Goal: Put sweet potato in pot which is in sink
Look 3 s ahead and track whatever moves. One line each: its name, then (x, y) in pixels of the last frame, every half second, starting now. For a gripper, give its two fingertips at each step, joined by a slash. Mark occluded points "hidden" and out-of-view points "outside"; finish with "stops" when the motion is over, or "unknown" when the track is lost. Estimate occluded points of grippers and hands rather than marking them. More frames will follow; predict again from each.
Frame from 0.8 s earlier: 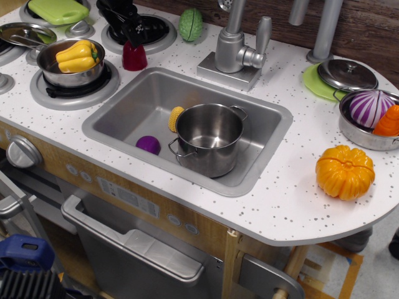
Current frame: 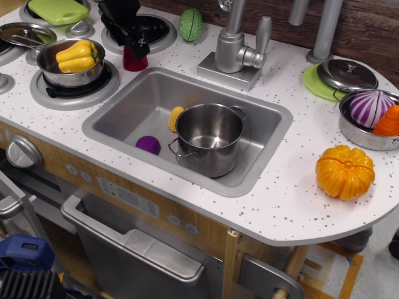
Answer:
dark red toy sweet potato: (135, 57) (135, 58) (134, 58) (149, 49) (170, 59) (185, 83) (206, 103)
black robot gripper: (123, 47)/(140, 60) (125, 50)/(142, 63) (127, 52)/(144, 66) (139, 42)/(159, 58) (158, 53)/(182, 67) (170, 79)/(201, 90) (190, 102)/(223, 110)

